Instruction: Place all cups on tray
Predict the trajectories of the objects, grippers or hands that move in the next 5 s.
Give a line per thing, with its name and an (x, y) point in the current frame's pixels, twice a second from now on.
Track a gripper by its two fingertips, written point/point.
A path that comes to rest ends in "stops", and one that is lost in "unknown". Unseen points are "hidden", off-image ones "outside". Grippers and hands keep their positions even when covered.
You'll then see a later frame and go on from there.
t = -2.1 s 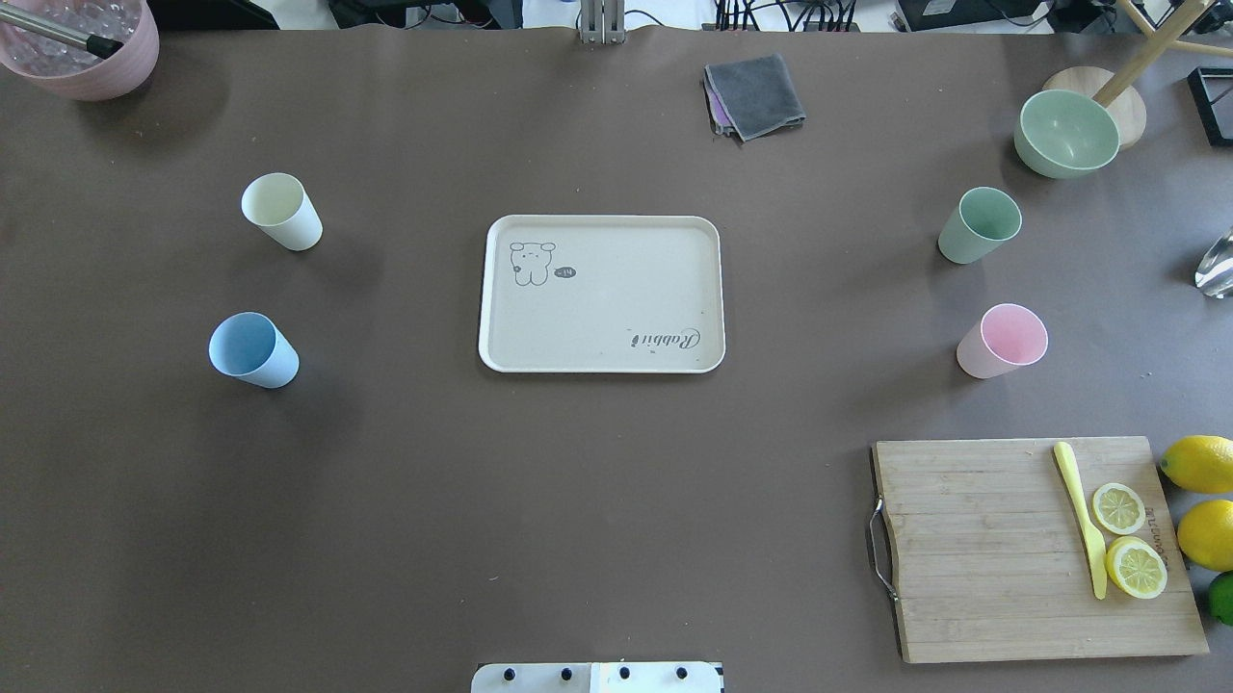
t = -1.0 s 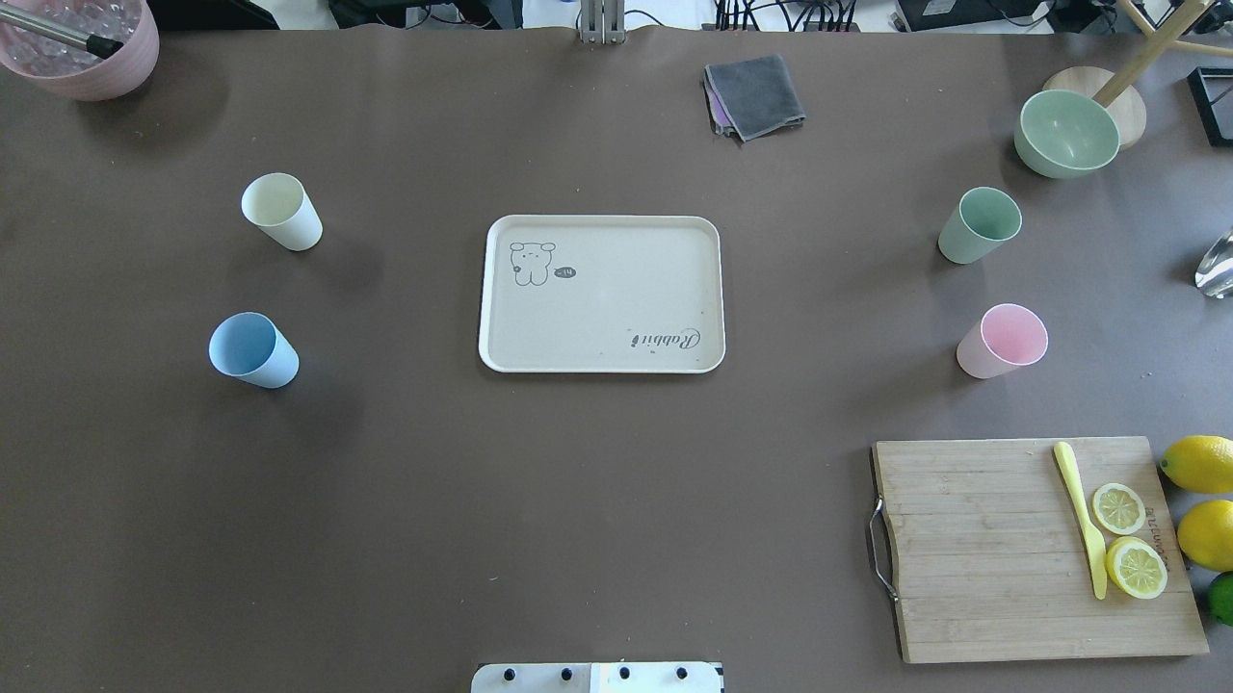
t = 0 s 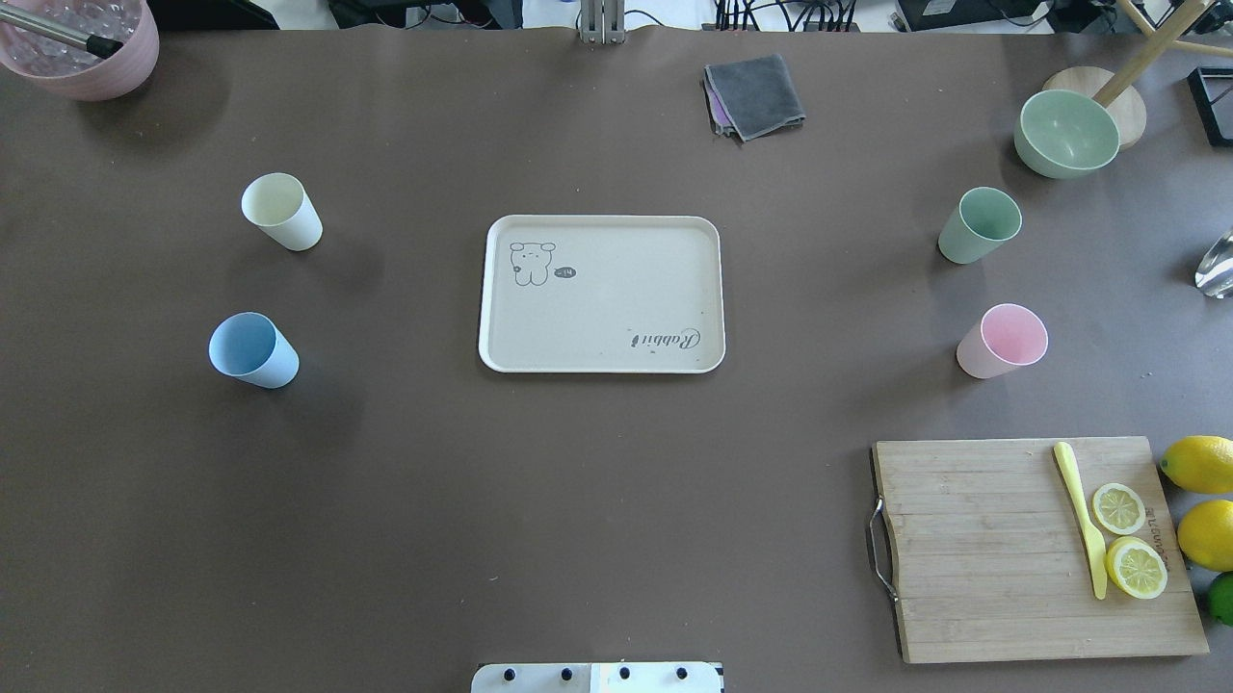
cream cup: (281, 212) (281, 212) (281, 212) (281, 212) (285, 210) (313, 196) (436, 205) (511, 228) (532, 237) stops
robot's left gripper: outside outside/(12, 131) (126, 159)/(185, 173) (209, 184)/(263, 197) (243, 205)/(266, 211) (288, 192)/(290, 192) (413, 202)/(415, 202) (505, 227)/(507, 227) (505, 229)/(507, 230) (483, 223)/(520, 227) (385, 165)/(455, 176)
robot's right gripper: outside outside (1154, 205)/outside (1091, 204)/(1170, 218) (1086, 206)/(1165, 219) (1087, 208)/(1166, 221) (1088, 208)/(1167, 222) (1087, 207)/(1166, 220) (1086, 207)/(1165, 220) (1085, 209)/(1164, 222) (1065, 256)/(1144, 269)

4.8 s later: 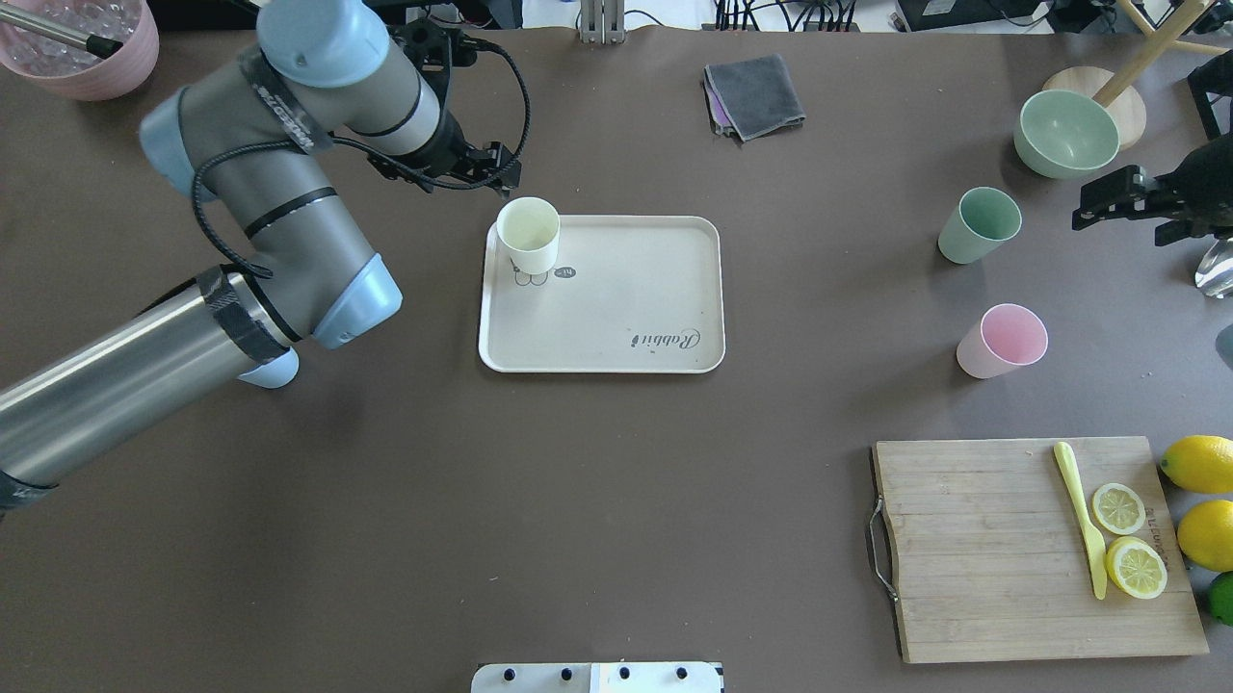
pink cup: (1002, 341) (1002, 341) (998, 339) (992, 335) (900, 283) (774, 276) (697, 302) stops
robot's left gripper: (419, 178)/(489, 185) (358, 158)/(428, 171) (356, 157)/(426, 170) (357, 158)/(427, 171) (358, 159)/(427, 172) (356, 160)/(425, 173) (354, 162)/(423, 175) (350, 163)/(419, 175) (273, 191)/(343, 207) (150, 270)/(219, 295) (146, 289)/(211, 312)
robot's right gripper: (1074, 231)/(1153, 245) (1041, 301)/(1118, 308) (1024, 330)/(1083, 332) (1028, 327)/(1030, 327) (948, 281)/(950, 281) (795, 270)/(797, 270) (724, 298)/(728, 299) (699, 270)/(752, 289) (780, 192)/(855, 218) (976, 165)/(1057, 174) (1058, 175)/(1140, 175)

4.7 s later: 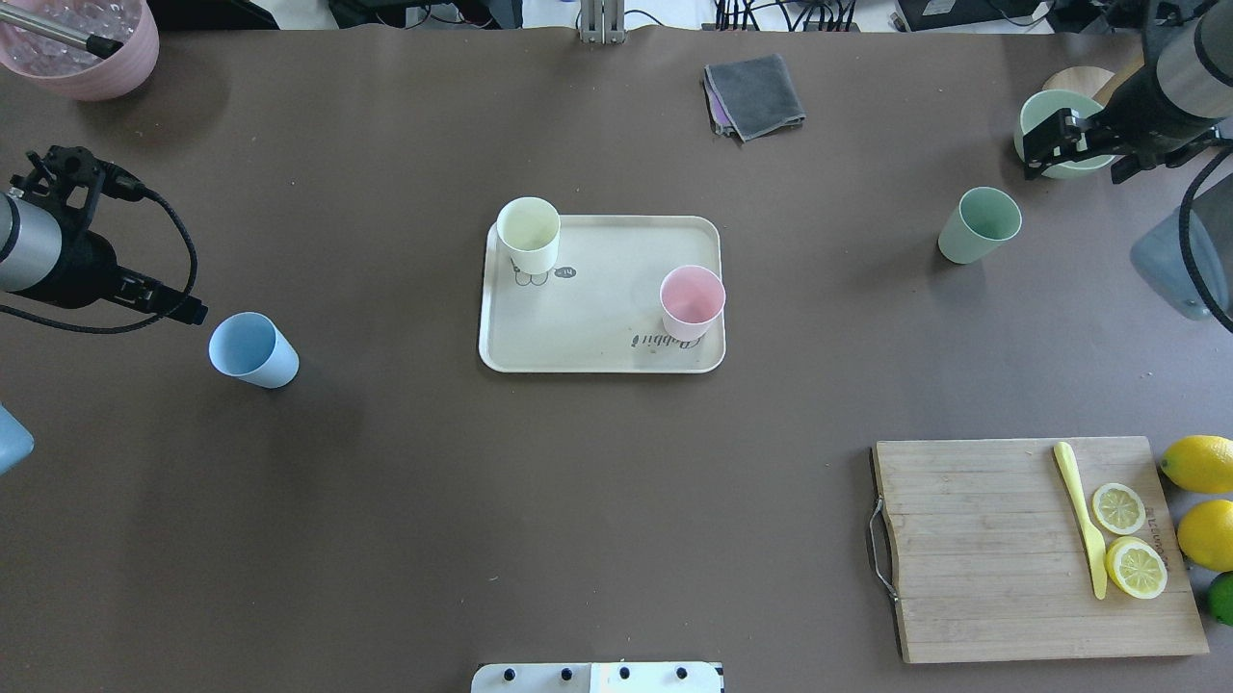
blue cup: (252, 350) (252, 350) (256, 350) (283, 339) (377, 305) (474, 297) (526, 310) stops
green cup: (979, 225) (979, 225) (979, 225) (979, 225) (979, 225) (979, 225) (979, 225) (979, 225) (980, 225) (984, 225) (897, 216)
robot's left gripper: (134, 287)/(201, 312) (162, 289)/(228, 309) (198, 325)/(249, 342) (255, 333)/(257, 334) (349, 281)/(350, 282) (462, 293)/(463, 294) (501, 301)/(503, 301) (482, 274)/(516, 279) (344, 165)/(415, 179) (307, 142)/(377, 160) (304, 141)/(374, 159)
robot's right gripper: (1027, 172)/(1109, 175) (1064, 173)/(1146, 174) (1070, 177)/(1151, 178) (1068, 180)/(1144, 180) (1071, 187)/(1145, 188) (1066, 190)/(1139, 190) (1062, 190)/(1135, 190) (1052, 188)/(1125, 189) (1004, 203)/(1074, 207) (1007, 228)/(1042, 229) (982, 201)/(986, 201)

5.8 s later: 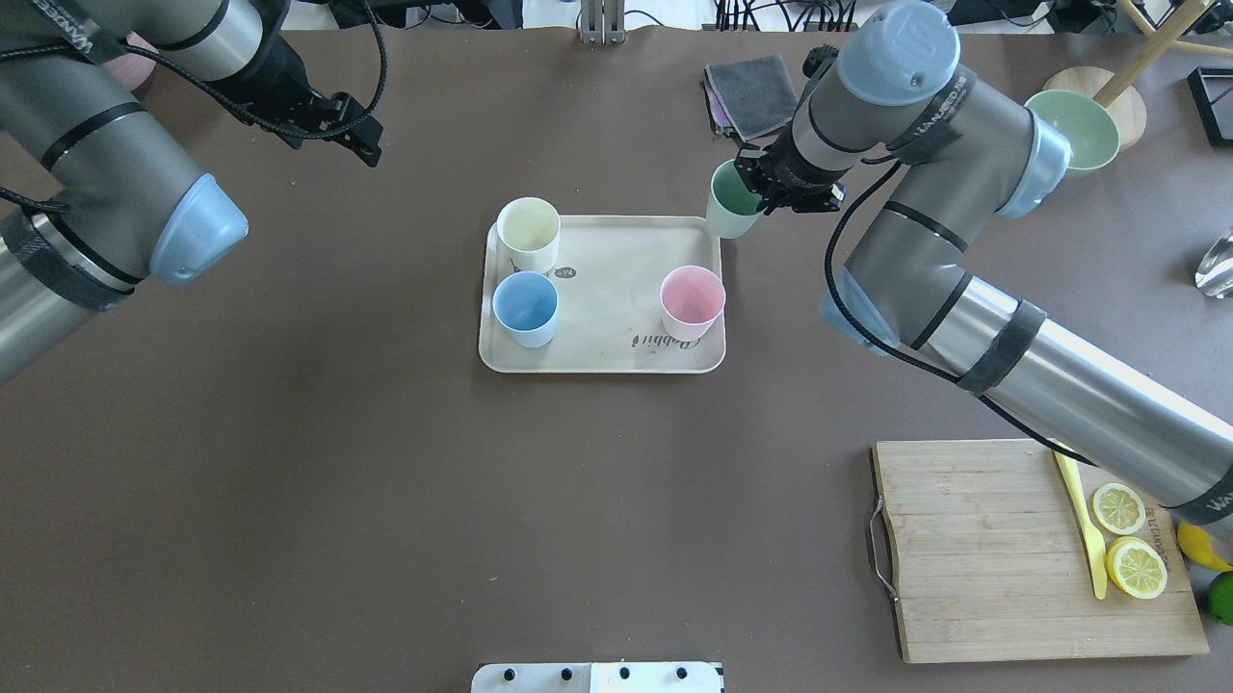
green cup: (740, 198) (707, 217) (694, 235) stops
robot's left gripper: (303, 141)/(373, 158) (304, 142)/(374, 159) (305, 143)/(375, 160) (273, 128)/(343, 146) (100, 78)/(174, 105) outside outside outside outside stops
robot's right gripper: (770, 203)/(773, 204) (728, 229)/(730, 230) (717, 230)/(730, 235) (781, 171)/(845, 190) (1050, 162)/(1124, 161) outside outside outside outside stops

